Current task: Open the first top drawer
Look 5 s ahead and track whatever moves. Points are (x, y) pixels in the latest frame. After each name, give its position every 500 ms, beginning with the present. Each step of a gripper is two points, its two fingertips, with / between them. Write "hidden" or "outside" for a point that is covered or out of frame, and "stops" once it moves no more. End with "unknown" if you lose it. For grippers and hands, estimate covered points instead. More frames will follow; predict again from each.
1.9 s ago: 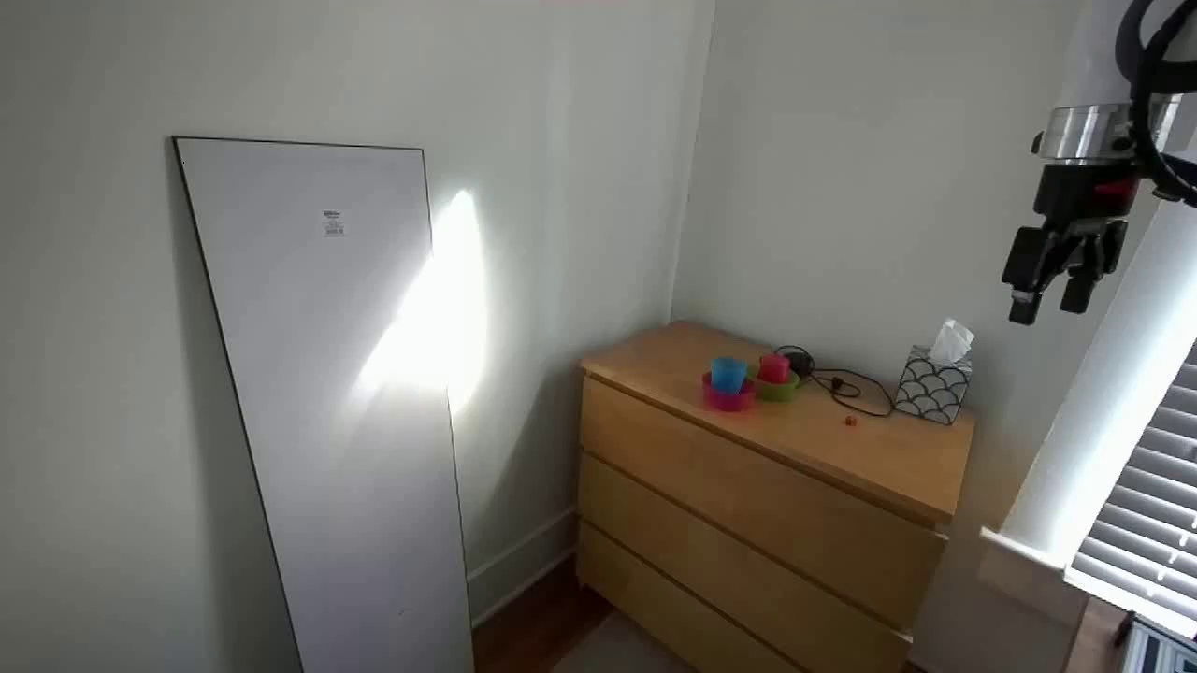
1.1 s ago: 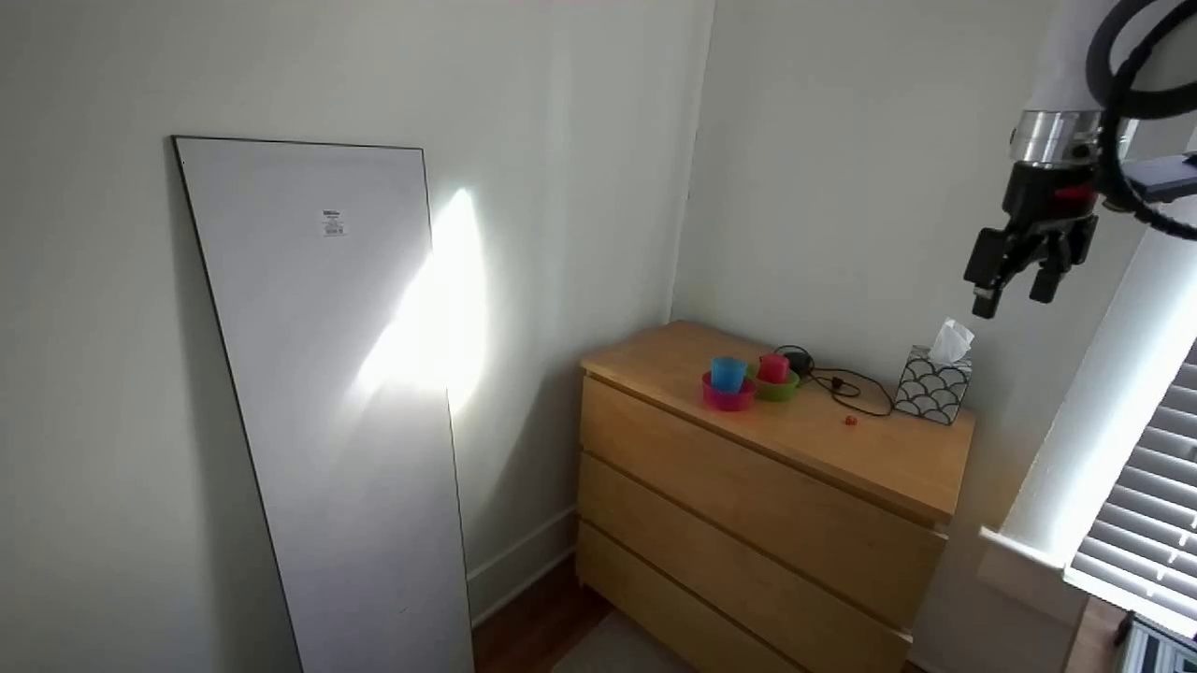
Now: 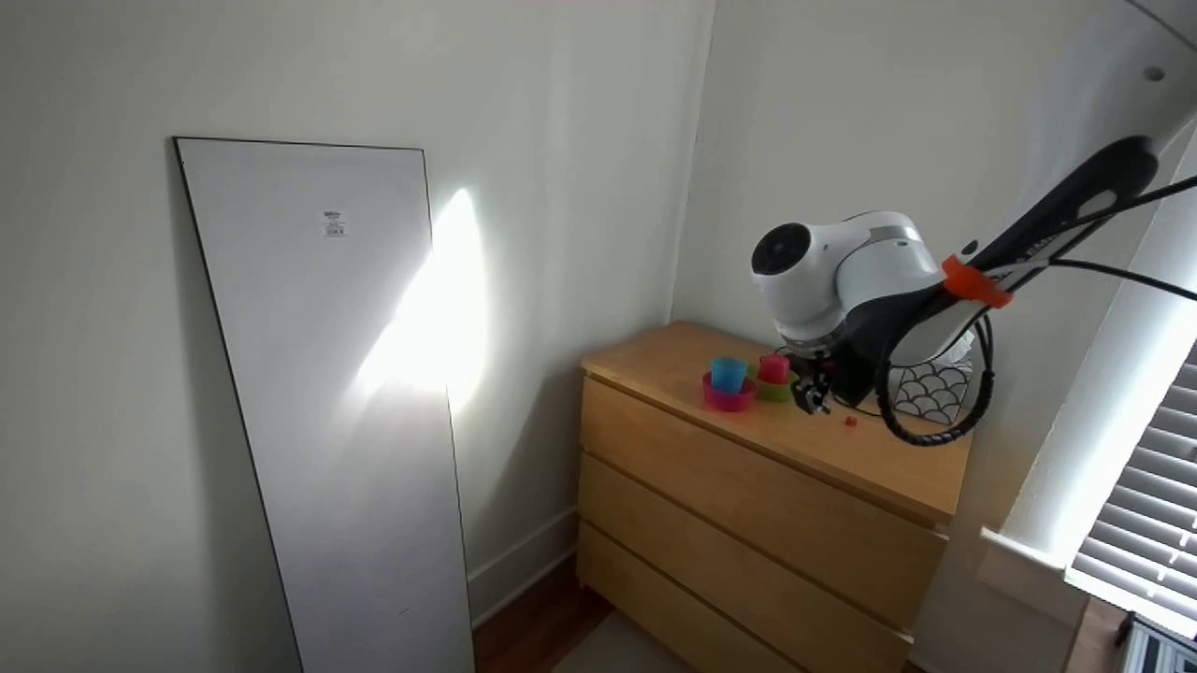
gripper: (862, 365)/(826, 404) (823, 400)/(791, 438) (823, 395)/(790, 433) (818, 400)/(786, 438) (798, 432)/(768, 471) (778, 453)/(751, 489) (770, 458)/(746, 494) (763, 459)/(741, 495) (766, 452)/(746, 489) (768, 457)/(752, 496) (768, 458)/(757, 500)

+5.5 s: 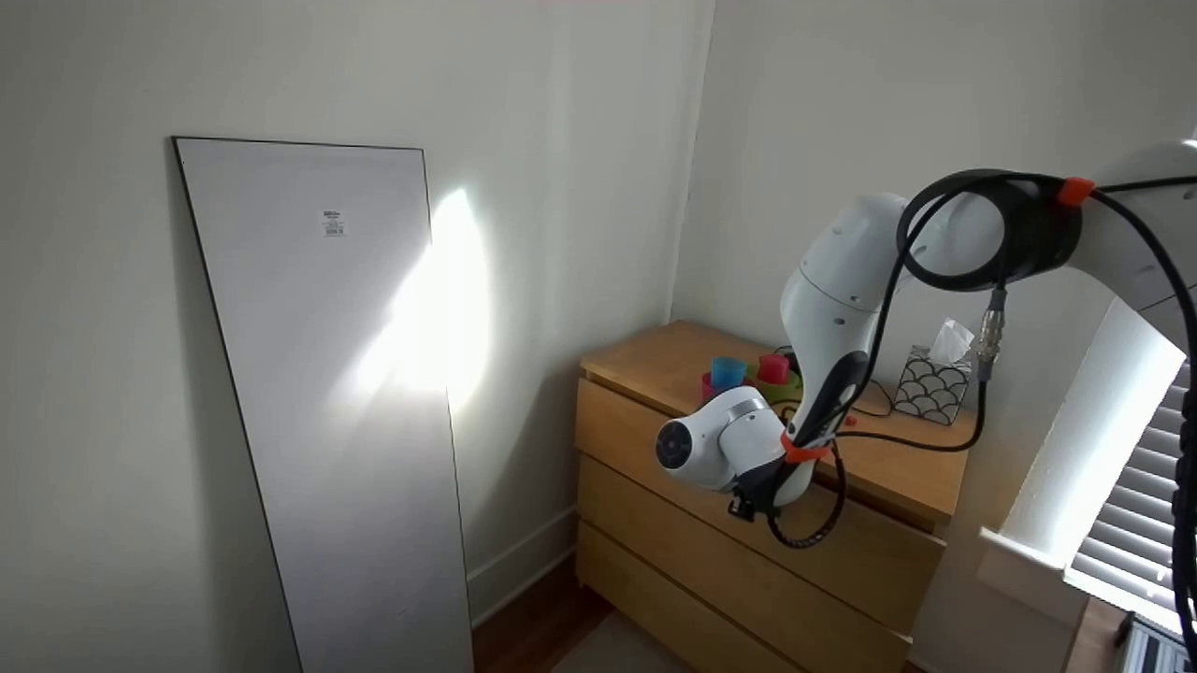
light wooden drawer: (742, 497) (739, 501) (732, 511) (728, 516) (725, 520) stops
gripper: (764, 460)/(757, 504) (758, 465)/(754, 511) (744, 478)/(742, 526) (733, 489)/(734, 535) (730, 496)/(737, 536) (733, 525)/(736, 558) (745, 452)/(732, 477) (749, 439)/(731, 450) (741, 474)/(740, 475) (736, 500)/(736, 500) (728, 504)/(728, 504)

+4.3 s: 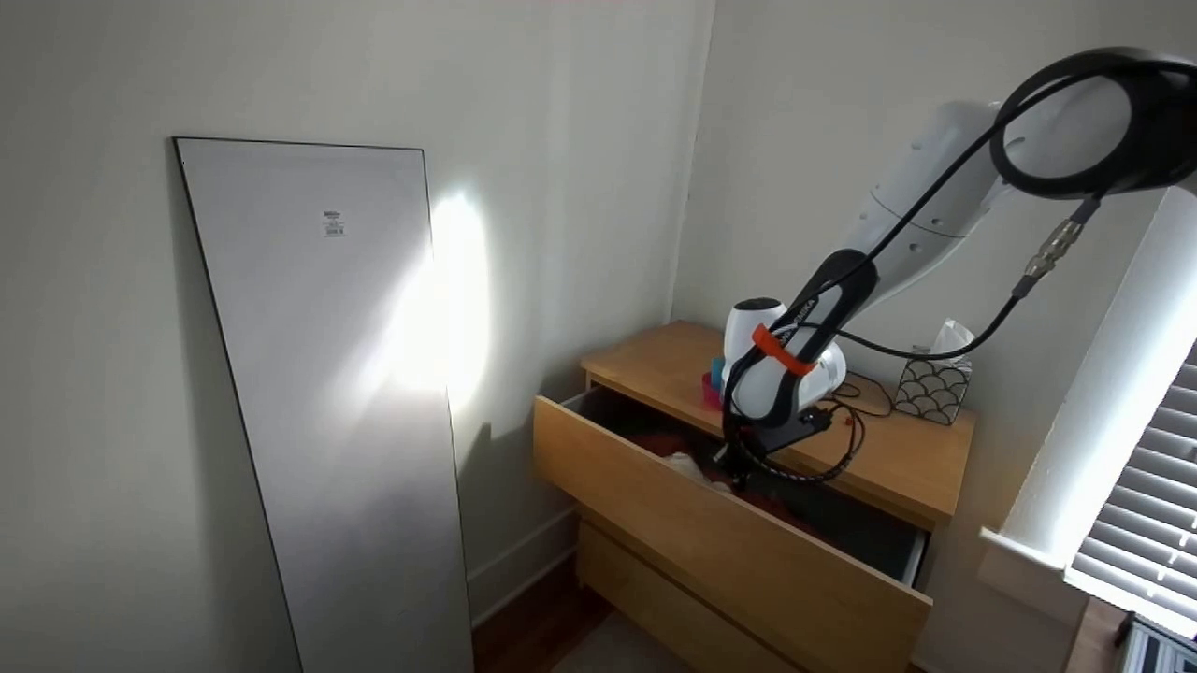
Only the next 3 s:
light wooden drawer: (724, 522) (722, 523) (716, 531) (710, 539) stops
gripper: (738, 488)/(737, 488) (732, 501)/(732, 501) (721, 512)/(721, 513) (708, 532)/(708, 532) (716, 548)/(716, 549) (727, 520)/(726, 521) (796, 429)/(775, 443)

